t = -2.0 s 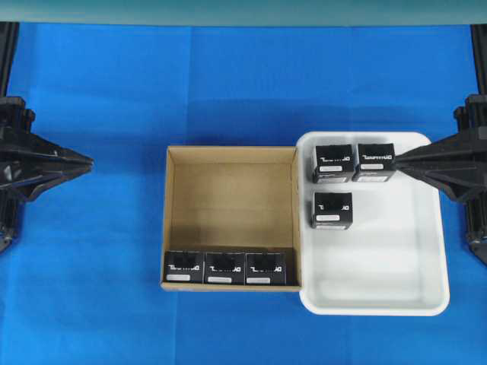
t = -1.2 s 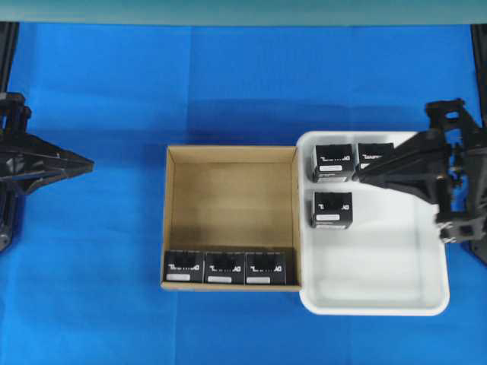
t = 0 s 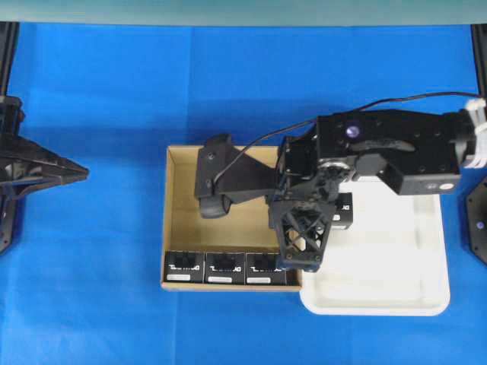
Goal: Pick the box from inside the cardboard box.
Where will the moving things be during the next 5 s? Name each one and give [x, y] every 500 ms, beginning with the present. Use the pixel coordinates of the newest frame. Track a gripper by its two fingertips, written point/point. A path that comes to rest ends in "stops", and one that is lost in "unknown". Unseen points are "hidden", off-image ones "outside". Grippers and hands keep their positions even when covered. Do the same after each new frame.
small black box with white label: [266, 268] [266, 268] [266, 268] [266, 268] [266, 268] [267, 267] [269, 254] [269, 228] [268, 204] [268, 198] [268, 197]
robot's left gripper: [72, 162]/[72, 162] [66, 160]/[66, 161] [65, 162]/[65, 162] [65, 162]/[65, 162] [65, 163]/[65, 163] [65, 164]/[65, 164] [65, 164]/[65, 164] [62, 163]/[62, 163] [62, 163]/[62, 163] [61, 163]/[61, 163] [54, 159]/[54, 159]
robot's right gripper: [282, 231]/[282, 231] [266, 254]/[265, 219] [258, 264]/[260, 215] [257, 284]/[258, 236] [260, 290]/[261, 243] [262, 282]/[265, 235] [268, 265]/[272, 220] [266, 235]/[272, 192] [266, 207]/[273, 164] [261, 204]/[269, 160] [272, 186]/[275, 132]

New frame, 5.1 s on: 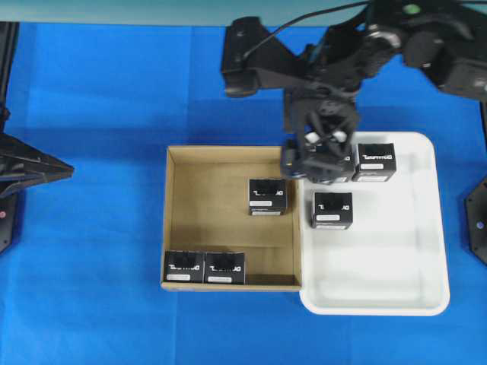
small black box with white label: [268, 197] [268, 197] [268, 197] [268, 197] [268, 197] [268, 197] [268, 197] [267, 197] [271, 191] [301, 166] [361, 163]
robot's left gripper: [54, 158]/[54, 158] [55, 158]/[55, 158] [54, 158]/[54, 159] [54, 160]/[54, 160] [53, 160]/[53, 160] [53, 160]/[53, 160] [53, 161]/[53, 161] [53, 161]/[53, 161] [51, 161]/[51, 161] [48, 162]/[48, 163] [40, 162]/[40, 162]
robot's right gripper: [283, 184]/[284, 128] [327, 149]/[327, 83] [308, 158]/[306, 93] [273, 195]/[269, 138] [262, 208]/[260, 155] [260, 217]/[260, 167] [263, 224]/[262, 176] [264, 222]/[263, 179] [261, 217]/[260, 187] [300, 188]/[299, 152] [364, 187]/[362, 149]

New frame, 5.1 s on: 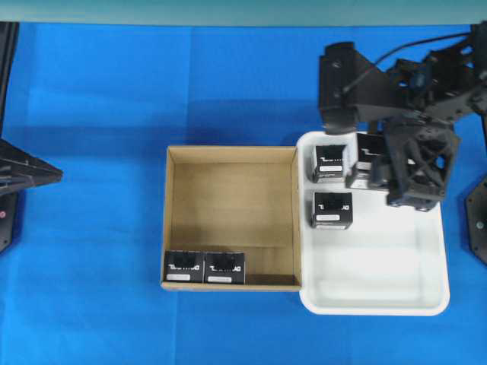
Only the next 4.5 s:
small black box with white label: [371, 162] [398, 175] [397, 200] [385, 213] [377, 212] stops
robot's left gripper: [40, 161]/[40, 161] [38, 161]/[38, 161] [42, 162]/[42, 162] [45, 162]/[45, 162] stops
robot's right gripper: [371, 188]/[368, 150] [402, 198]/[401, 163] [400, 219]/[399, 187] [386, 231]/[385, 201] [376, 231]/[375, 201] [374, 237]/[374, 196] [369, 237]/[369, 189] [383, 217]/[385, 164] [400, 201]/[403, 146] [409, 196]/[414, 140]

